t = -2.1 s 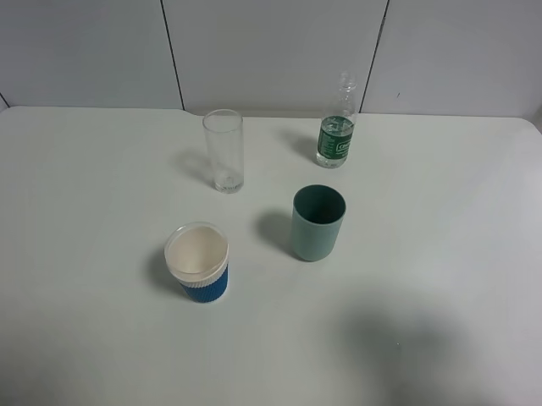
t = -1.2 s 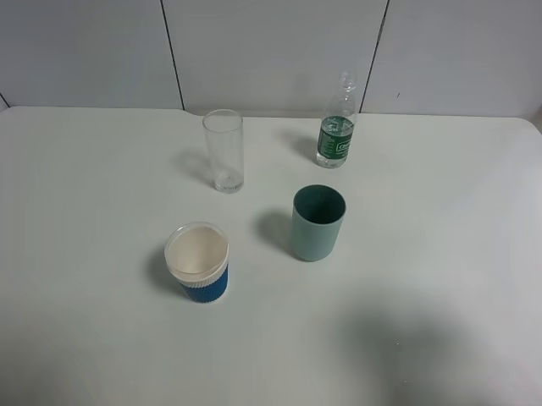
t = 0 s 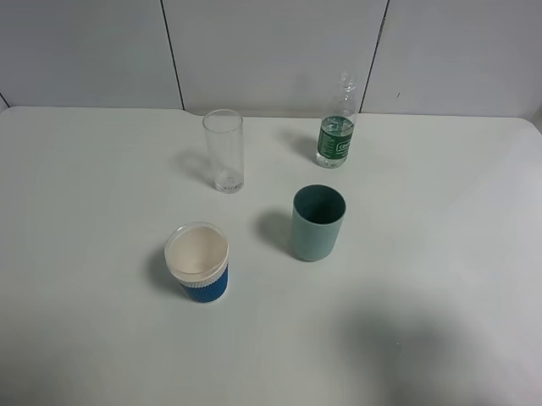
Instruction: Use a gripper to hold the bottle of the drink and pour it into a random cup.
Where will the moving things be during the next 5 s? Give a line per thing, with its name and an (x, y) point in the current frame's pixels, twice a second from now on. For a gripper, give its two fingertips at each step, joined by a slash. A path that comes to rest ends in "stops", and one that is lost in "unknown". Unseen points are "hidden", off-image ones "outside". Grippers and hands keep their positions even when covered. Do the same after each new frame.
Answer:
black robot gripper: outside outside outside outside (479, 177)/(484, 167) (442, 169)/(453, 157) (414, 166)/(431, 156) (389, 165)/(413, 158) (370, 158)/(413, 138) (354, 146)/(393, 124) (337, 147)/(370, 121)

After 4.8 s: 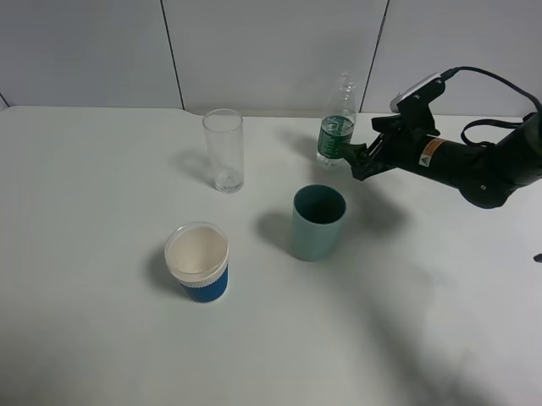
clear plastic bottle with green label: (338, 124) (337, 121) (338, 120) (338, 118) (340, 117) (342, 115) (332, 116) (318, 114) (297, 104) (278, 90) (277, 86)
black robot gripper: (339, 149)/(373, 123) (334, 142)/(366, 118) (328, 134)/(359, 110) (322, 122)/(355, 101) (314, 118)/(346, 99) (319, 119)/(343, 106) (310, 121)/(334, 106) (295, 122)/(320, 104) (273, 115)/(300, 95) (253, 102)/(280, 82) (258, 101)/(283, 76)

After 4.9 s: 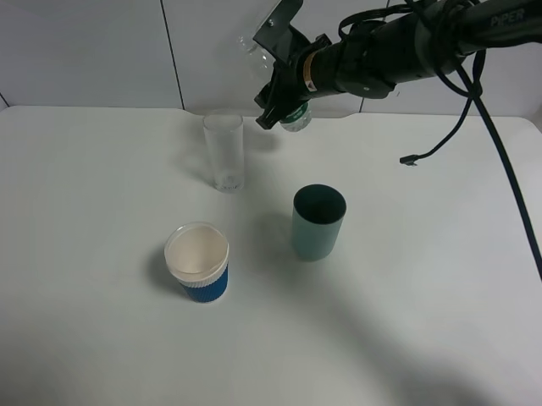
clear plastic bottle with green label: (277, 86) (278, 87) (277, 85) (276, 82) (272, 75) (268, 68) (270, 68) stops
black robot gripper: (257, 100)/(283, 76) (261, 105)/(284, 74) (265, 106)/(283, 70) (268, 106)/(280, 67) (266, 100)/(274, 60) (266, 93)/(268, 51) (271, 93)/(267, 51) (274, 93)/(267, 51) (277, 94)/(266, 51) (279, 94)/(265, 52) (281, 94)/(265, 52)

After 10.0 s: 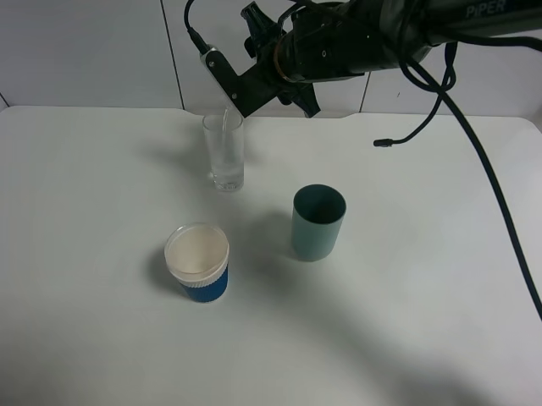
black robot gripper: (286, 93)/(260, 53) (286, 93)/(259, 54) (287, 93)/(258, 55) (288, 92)/(257, 56) (289, 92)/(257, 56) (289, 92)/(257, 56) (286, 93)/(257, 55) (283, 94)/(257, 53) (264, 91)/(272, 54) (254, 80)/(285, 56) (250, 73)/(286, 60)

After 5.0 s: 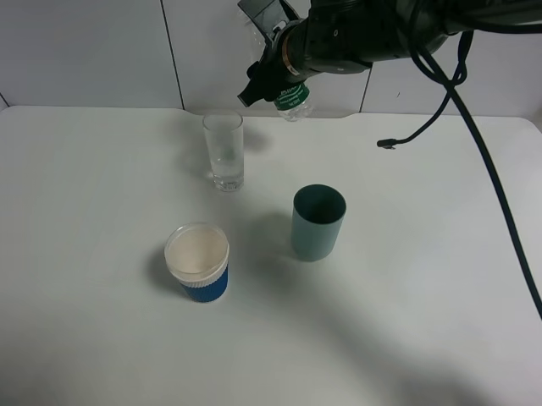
clear plastic bottle with green label: (278, 71) (287, 80) (287, 66) (300, 72) (325, 95) (349, 118) (372, 127) (375, 141) (375, 144) (375, 147) (375, 149)
black robot gripper: (249, 73)/(285, 59) (258, 78)/(294, 67) (258, 67)/(295, 56) (273, 78)/(309, 65) (299, 104)/(334, 89) (322, 125)/(358, 110) (346, 131)/(384, 119) (351, 143)/(389, 133) (351, 145)/(390, 136) (348, 144)/(393, 135) (346, 140)/(398, 131)

